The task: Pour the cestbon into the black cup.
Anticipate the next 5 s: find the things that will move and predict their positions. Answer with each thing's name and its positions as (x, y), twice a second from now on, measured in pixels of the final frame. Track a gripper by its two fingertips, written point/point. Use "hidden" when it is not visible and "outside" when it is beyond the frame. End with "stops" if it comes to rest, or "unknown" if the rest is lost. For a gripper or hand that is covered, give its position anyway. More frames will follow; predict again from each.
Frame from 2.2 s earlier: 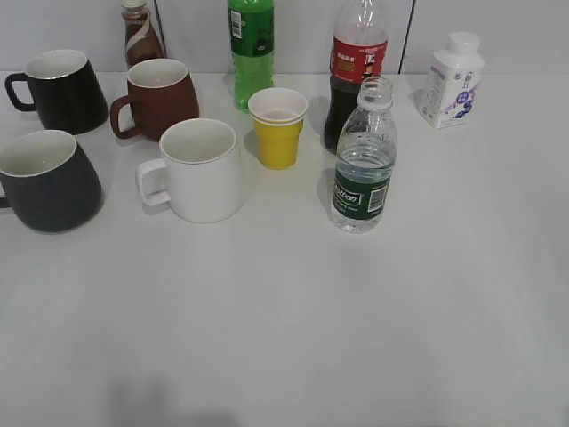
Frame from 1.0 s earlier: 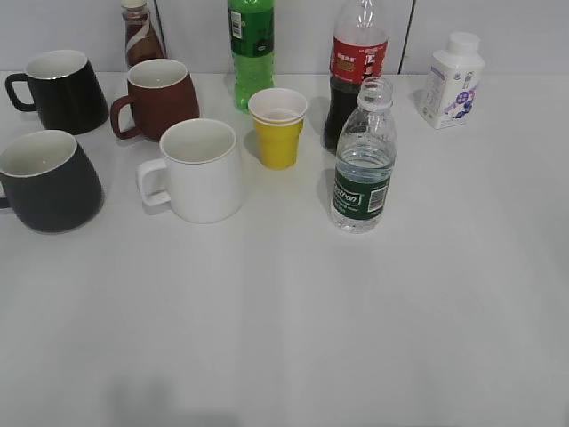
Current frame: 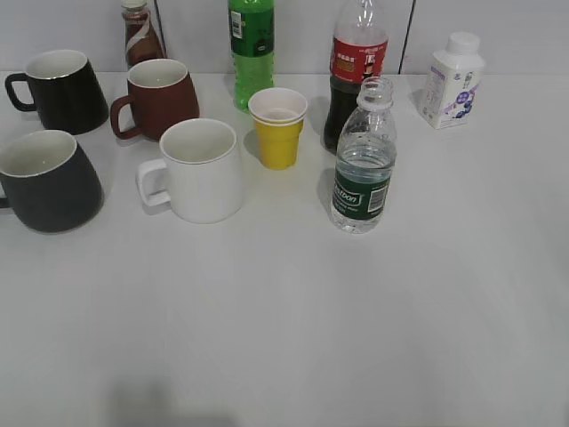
dark gray mug: (46, 181) (46, 181) (46, 181) (46, 181) (45, 181) (42, 157) (40, 141) (55, 143) (115, 180) (161, 201) (198, 219)
clear Cestbon water bottle: (364, 160) (364, 160) (364, 160) (364, 160) (364, 160) (364, 160) (364, 160) (364, 160) (364, 158) (350, 132) (332, 101)
robot's left gripper: outside outside outside outside/(3, 178) outside outside outside outside (60, 137)/(64, 139) (144, 163)/(147, 166) (158, 161)/(161, 164)
robot's right gripper: outside outside outside outside outside outside (445, 141)/(499, 117) (370, 187)/(420, 162) (333, 183)/(372, 167) (315, 174)/(339, 139) (309, 126)/(321, 76)

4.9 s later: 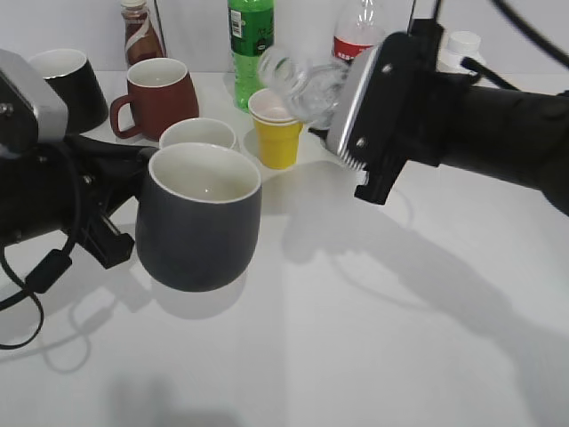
dark gray mug: (195, 216) (213, 233) (216, 236) (215, 237) (214, 235) (184, 173) (91, 109) (55, 131) (69, 172) stops
clear Cestbon water bottle: (335, 101) (312, 101) (309, 103) (306, 97) (304, 94) (319, 90) (367, 77) (397, 81) (400, 92) (400, 92) (407, 102)
robot's left gripper: (157, 160)/(160, 163) (175, 167)/(178, 171) (182, 170)/(185, 174) (181, 173)/(184, 176) (180, 174)/(183, 177) (165, 142)/(168, 145) outside (8, 137)/(12, 137) (20, 156)/(23, 157) (13, 173)/(26, 175) (3, 179)/(29, 183)
robot's right gripper: (317, 125)/(332, 76) (306, 117)/(309, 65) (310, 111)/(306, 61) (308, 99)/(302, 48) (304, 97)/(303, 44) (278, 122)/(307, 83) (359, 82)/(395, 67) (365, 112)/(400, 98) stops

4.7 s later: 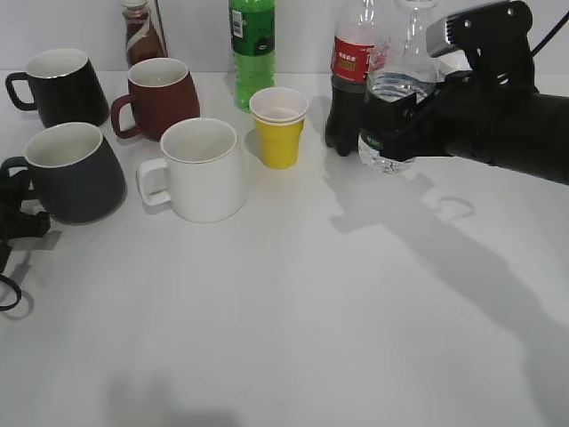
clear Cestbon water bottle: (400, 92) (410, 107) (421, 123) (418, 145) (409, 161) stops
robot's left gripper: (10, 176)/(26, 179) (2, 184)/(28, 188) outside/(8, 181) outside outside outside stops
robot's right gripper: (365, 113)/(400, 99) (364, 113)/(399, 99) (389, 120)/(425, 111) (379, 167)/(411, 154) (394, 82)/(451, 51) outside outside stops

